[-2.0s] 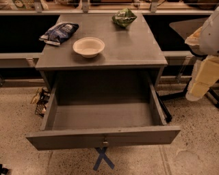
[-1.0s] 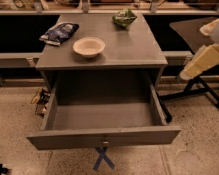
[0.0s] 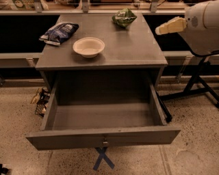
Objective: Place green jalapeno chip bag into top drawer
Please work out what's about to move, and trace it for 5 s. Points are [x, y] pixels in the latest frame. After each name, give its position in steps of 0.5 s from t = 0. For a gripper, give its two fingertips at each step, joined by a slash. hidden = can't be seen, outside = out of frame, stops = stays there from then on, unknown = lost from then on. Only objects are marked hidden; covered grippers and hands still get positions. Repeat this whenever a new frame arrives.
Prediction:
robot gripper: [157, 31]/[186, 10] [154, 30]/[183, 9] [147, 26]/[177, 9] [141, 17]/[164, 6] [132, 13]/[151, 6] [126, 14]/[144, 8] [125, 18]/[138, 13] [123, 19]/[135, 14] [120, 19]/[131, 13] [117, 19]/[128, 13] [116, 19]/[126, 14]

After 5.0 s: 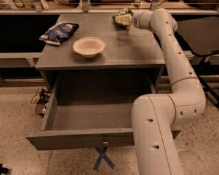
green jalapeno chip bag: [124, 18] [119, 17] [118, 17] stops
robot gripper: [116, 19]/[126, 14] [120, 21]/[123, 17] [122, 21]/[124, 18] [119, 18]/[124, 15] [111, 15]/[123, 11] [106, 13]/[121, 10] [106, 15]/[120, 11] [109, 18]/[120, 13] [113, 18]/[119, 15] [117, 18]/[119, 16] [119, 17]/[121, 15]

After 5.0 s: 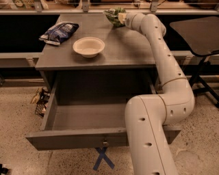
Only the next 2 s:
green jalapeno chip bag: [117, 17] [123, 17] [127, 19] [129, 21] [127, 30]
robot gripper: [119, 17]/[121, 15] [124, 14]/[126, 13] [130, 15]/[132, 13] [133, 18]/[135, 16] [132, 30]/[134, 28]

